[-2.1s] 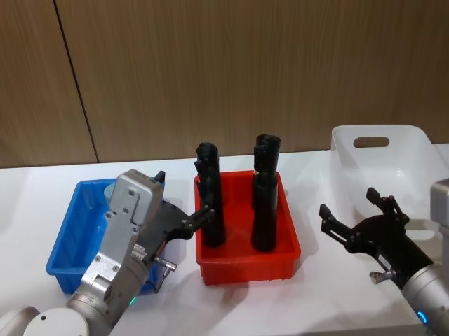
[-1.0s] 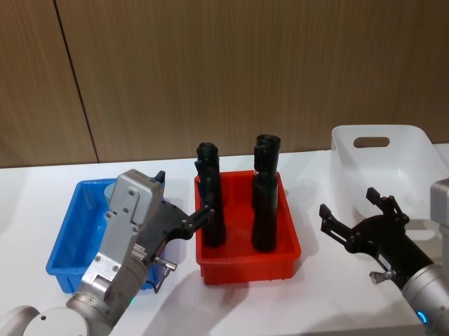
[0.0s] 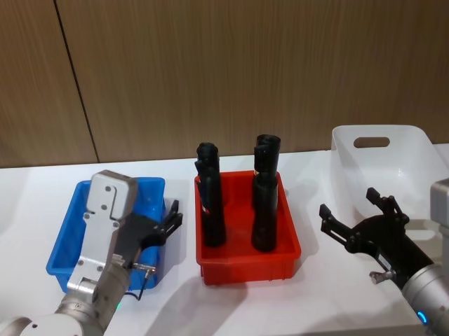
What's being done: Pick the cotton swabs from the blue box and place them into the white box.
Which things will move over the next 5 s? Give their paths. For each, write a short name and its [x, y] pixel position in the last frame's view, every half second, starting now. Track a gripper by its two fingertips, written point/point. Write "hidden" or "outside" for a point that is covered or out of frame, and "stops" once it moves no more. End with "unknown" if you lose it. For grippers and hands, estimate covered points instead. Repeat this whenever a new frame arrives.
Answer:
cotton swab jar with blue lid: hidden [123, 243] [123, 243] [123, 243] [123, 243] [123, 243] [123, 243] [120, 242] [121, 220] [140, 196] [169, 177]
robot's left gripper: [125, 197]/[173, 209] [99, 215]/[146, 221] [86, 216]/[131, 221] [88, 214]/[130, 219] [98, 218]/[138, 225] [105, 225]/[143, 232] [108, 229]/[142, 235] [107, 231]/[132, 235] [106, 208]/[133, 214] [125, 171]/[153, 181] [158, 153]/[186, 165]

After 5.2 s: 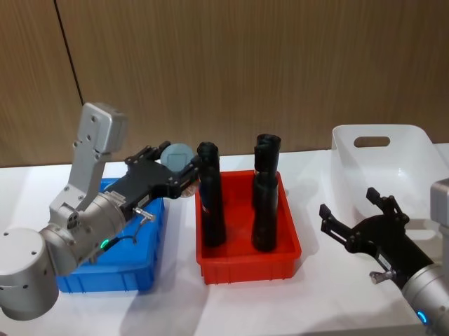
cotton swab jar with blue lid: [180, 170] [202, 171] [217, 171] [235, 168] [247, 165] [250, 165] stops
robot's left gripper: [168, 150]/[196, 163] [191, 150]/[216, 163] [207, 149]/[231, 162] [228, 144]/[250, 157] [238, 141]/[261, 155] [242, 140]/[264, 154] stops
robot's right gripper: [322, 207]/[368, 190] [322, 207]/[368, 190] [322, 207]/[368, 190] [322, 207]/[368, 190] [322, 207]/[368, 190] [317, 211]/[362, 193] [297, 221]/[338, 198] [283, 213]/[322, 187] [272, 198]/[311, 173] [254, 192]/[291, 166] [240, 189]/[276, 164]

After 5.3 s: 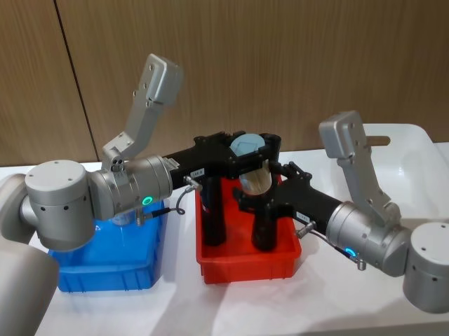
cotton swab jar with blue lid: [251, 165] [251, 165] [251, 164] [251, 162] [252, 161] [253, 161] [264, 165] [282, 173] [309, 174] [350, 167] [382, 166]
robot's right gripper: [234, 189]/[269, 164] [231, 187]/[266, 162] [234, 177]/[261, 159] [235, 173]/[259, 157] [235, 169]/[259, 153] [235, 169]/[258, 154] [245, 176]/[268, 162] [263, 182]/[287, 170] [292, 182]/[316, 173] [333, 173]/[358, 165] [369, 170]/[395, 164]

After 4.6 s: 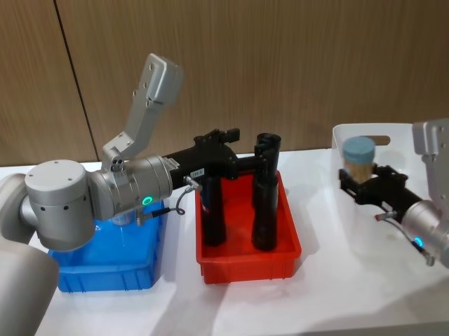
cotton swab jar with blue lid: [358, 165] [387, 168] [398, 195] [398, 201] stops
robot's left gripper: [237, 137]/[270, 158] [237, 137]/[270, 158] [237, 137]/[270, 158] [237, 137]/[270, 158] [237, 137]/[270, 158] [237, 137]/[270, 158] [231, 141]/[265, 162] [209, 154]/[246, 176] [187, 166]/[228, 188] [168, 176]/[212, 197] [162, 179]/[207, 199]
robot's right gripper: [339, 172]/[365, 164] [373, 172]/[399, 166] [380, 185]/[410, 178] [378, 188]/[415, 179] [380, 176]/[418, 167] [383, 164]/[422, 155] [380, 165]/[420, 156] [367, 175]/[407, 163] [350, 186]/[392, 173] [333, 198]/[377, 183] [323, 207]/[368, 190]

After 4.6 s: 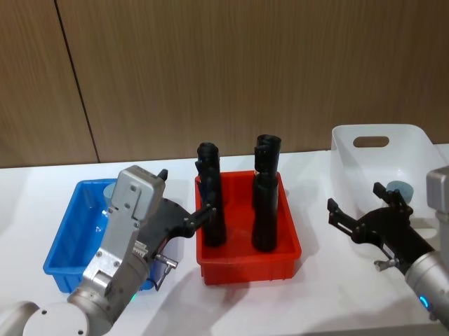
robot's right gripper: [330, 201]/[374, 185] [322, 207]/[368, 191] [322, 207]/[368, 190] [319, 208]/[362, 192] [303, 214]/[342, 196] [291, 214]/[326, 196] [280, 211]/[312, 192] [269, 210]/[299, 191] [258, 211]/[286, 191] [255, 207]/[282, 187] [252, 201]/[279, 182]

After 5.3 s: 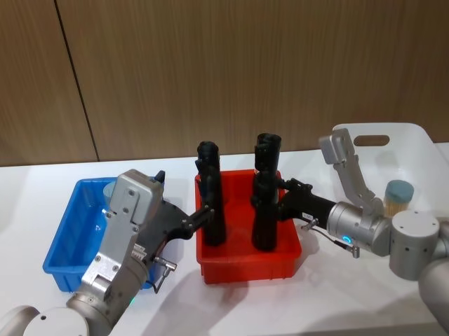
black roll of garbage bags: [265, 212] [267, 207] [275, 187] [287, 157] [327, 135] [371, 123] [401, 142] [408, 159] [410, 165] [410, 170] [399, 189]
robot's right gripper: [251, 197]/[275, 180] [255, 191]/[268, 182] [257, 176]/[268, 168] [272, 139]/[284, 131] [313, 108]/[327, 101] [363, 98]/[378, 91] [395, 117]/[411, 112] [397, 138]/[412, 134] [399, 142]/[414, 138] [398, 147]/[413, 142] [390, 152]/[417, 145]

